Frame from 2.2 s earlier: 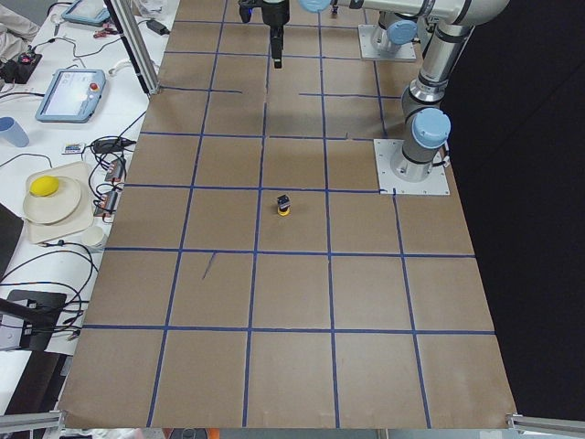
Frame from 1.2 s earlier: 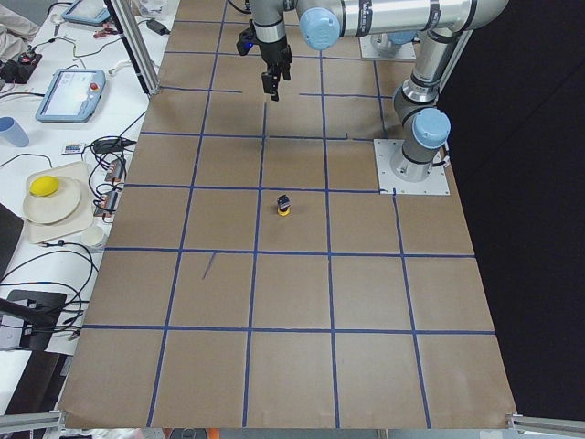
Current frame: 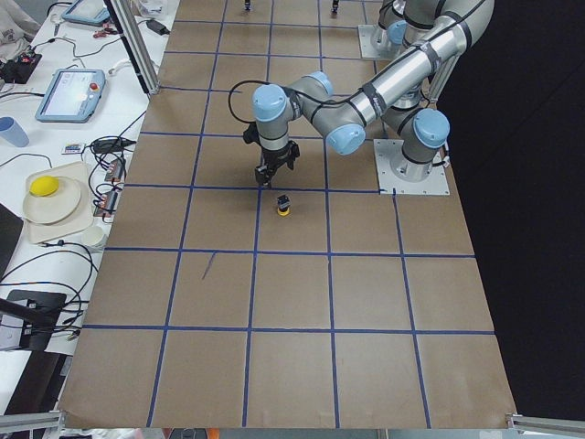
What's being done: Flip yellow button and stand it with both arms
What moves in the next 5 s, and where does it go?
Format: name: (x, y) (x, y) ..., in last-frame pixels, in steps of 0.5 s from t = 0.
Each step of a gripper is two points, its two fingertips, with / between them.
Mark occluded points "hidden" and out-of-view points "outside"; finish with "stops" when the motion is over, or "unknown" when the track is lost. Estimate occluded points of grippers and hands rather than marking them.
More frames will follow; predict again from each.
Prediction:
yellow button with black body: (283, 205) (283, 205) (283, 205) (283, 205) (283, 205) (283, 187) (283, 168) (286, 119) (291, 51) hidden hidden
robot's left gripper: (270, 189)/(290, 172) (270, 203)/(291, 187) (271, 205)/(293, 192) (271, 207)/(293, 196) (272, 207)/(293, 197) (276, 207)/(289, 201) (275, 184)/(285, 179) (281, 124)/(289, 117) (289, 43)/(294, 31) outside outside

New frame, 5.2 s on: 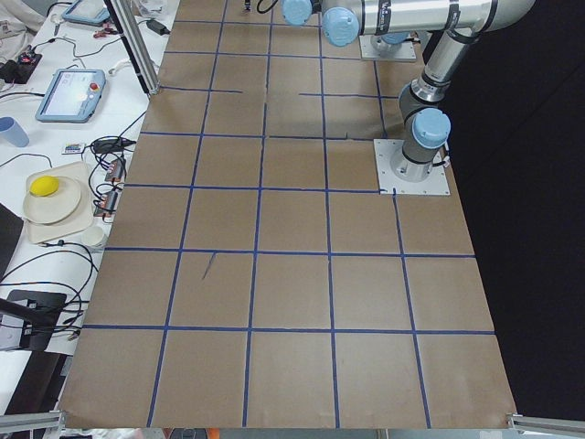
robot's left gripper: outside outside outside outside outside outside outside (296, 32)/(299, 2) (280, 64)/(286, 42) (270, 74)/(271, 57) (271, 73)/(270, 55)
robot's right gripper: outside outside outside outside outside outside outside outside outside outside (278, 2)/outside

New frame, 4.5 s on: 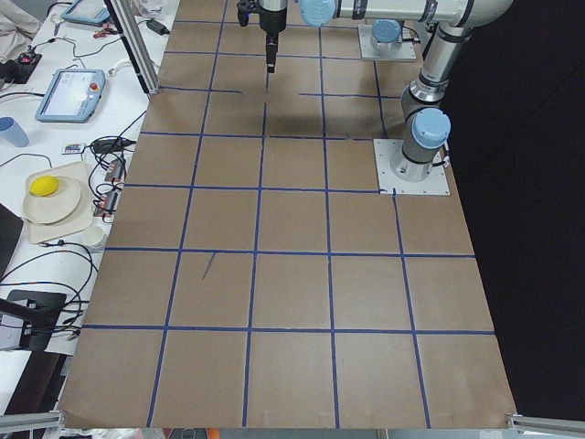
robot's right gripper: outside (278, 2)/outside outside outside (280, 4)/(287, 2) (281, 3)/(287, 1) (276, 2)/outside outside outside outside outside

